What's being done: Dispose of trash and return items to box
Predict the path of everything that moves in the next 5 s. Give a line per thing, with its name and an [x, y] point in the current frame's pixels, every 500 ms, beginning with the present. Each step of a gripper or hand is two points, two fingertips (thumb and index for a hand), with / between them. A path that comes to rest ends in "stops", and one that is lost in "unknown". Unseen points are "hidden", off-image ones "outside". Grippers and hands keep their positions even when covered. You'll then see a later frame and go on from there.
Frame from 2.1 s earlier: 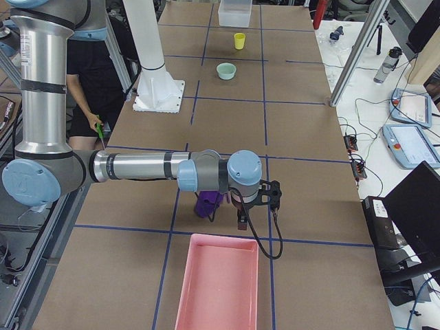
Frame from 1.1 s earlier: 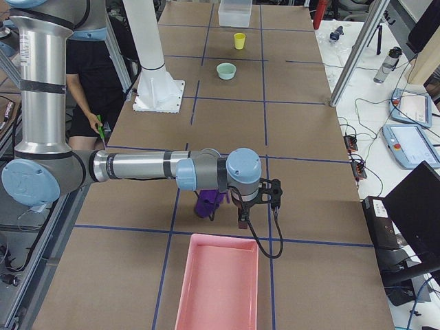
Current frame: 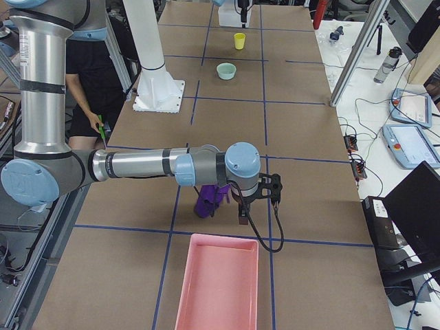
yellow cup: [239, 41] [239, 41] [239, 41] [240, 39] [241, 34] [242, 28] [248, 19] [254, 9] [260, 0] hidden hidden
hand on the left: [103, 124]/[100, 132] [100, 124]/[98, 132] [98, 124]/[96, 133] [97, 124]/[96, 132] [99, 123]/[98, 131] [101, 122]/[99, 130] [108, 111]/[107, 118] [116, 100]/[114, 106] [124, 89]/[122, 93] stops
robot's left gripper: [245, 26]/[243, 30] [241, 32]/[239, 37] [240, 35]/[239, 41] [240, 40]/[240, 42] [238, 40]/[238, 40] [242, 29]/[242, 29] [249, 18]/[249, 18] [257, 5]/[257, 5] outside outside outside
robot's right gripper: [246, 194]/[245, 219] [249, 192]/[248, 217] [251, 193]/[251, 218] [252, 192]/[251, 217] [254, 187]/[254, 212] [251, 180]/[249, 203] [245, 173]/[242, 193] [235, 170]/[233, 188] [227, 169]/[225, 185] [223, 170]/[222, 186] [222, 174]/[222, 184]

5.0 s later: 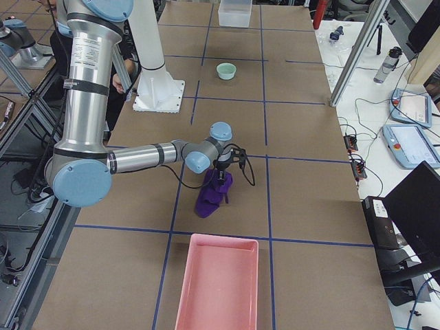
purple cloth: [212, 193] [218, 181] [224, 169] [230, 159] [237, 151] [245, 144] [253, 154] [256, 162] [257, 168] [257, 183] [250, 234]
yellow cup: hidden hidden hidden hidden hidden [236, 7] [235, 14] stops
hand on the left: [124, 88]/[122, 93] [115, 103]/[113, 109] [107, 119]/[104, 126] [103, 126]/[99, 133] [103, 125]/[100, 133] [104, 125]/[100, 133] [103, 124]/[100, 132] [101, 123]/[99, 131] [103, 116]/[101, 122] [106, 109]/[104, 113] [112, 107]/[110, 112]
robot's left gripper: outside outside outside outside [236, 4]/[236, 5] [235, 12]/[235, 13] [235, 15]/[235, 15] [237, 13]/[234, 16] [241, 3]/[236, 8] outside outside
robot's right gripper: [222, 174]/[222, 185] [223, 176]/[223, 177] [229, 160]/[229, 161] [232, 142]/[232, 143] [242, 132]/[242, 133] [250, 130]/[249, 131] [254, 135]/[254, 136] [257, 144]/[257, 145] [258, 148]/[258, 149] [256, 170]/[256, 172] [253, 220]/[253, 221]

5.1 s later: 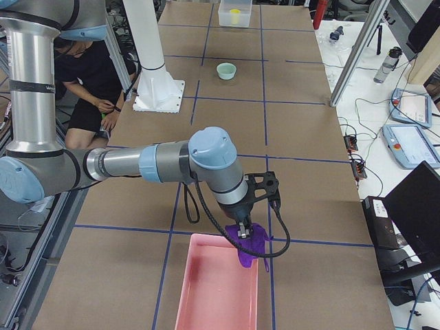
purple cloth: [249, 244] [235, 267] [226, 280] [221, 286] stops
mint green bowl: [226, 71] [226, 71] [226, 71] [226, 71] [227, 72] [228, 73] [231, 67] [237, 53] [248, 31] [259, 9] hidden
hand on the left: [113, 107]/[111, 111] [115, 106]/[116, 112] [115, 105]/[117, 111] [114, 104]/[115, 109] [114, 105]/[115, 110] [113, 107]/[115, 111] [114, 106]/[115, 111] [115, 107]/[116, 112] [117, 108]/[116, 114] [119, 110]/[117, 116] [102, 115]/[100, 123]
robot's left gripper: outside/[249, 1] [244, 19]/[244, 22] [236, 39]/[237, 42] [233, 55]/[234, 59] [228, 64]/[229, 69] [227, 70]/[227, 71] [228, 66]/[228, 66] [238, 49]/[238, 49] [252, 25]/[252, 25] [259, 5]/[259, 5] outside
robot's right gripper: [251, 230]/[251, 232] [235, 261]/[235, 262] [226, 263]/[227, 271] [225, 250]/[228, 279] [227, 240]/[231, 271] [226, 232]/[229, 262] [237, 199]/[237, 224] [239, 182]/[239, 204] [239, 187]/[239, 209] [238, 193]/[237, 216] [237, 202]/[236, 226]

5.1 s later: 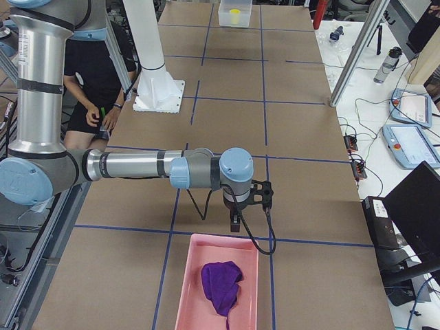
hand on the right: [102, 124]/[106, 131] [102, 120]/[104, 127] [101, 116]/[102, 124] [101, 113]/[100, 121] [100, 112]/[100, 120] stops

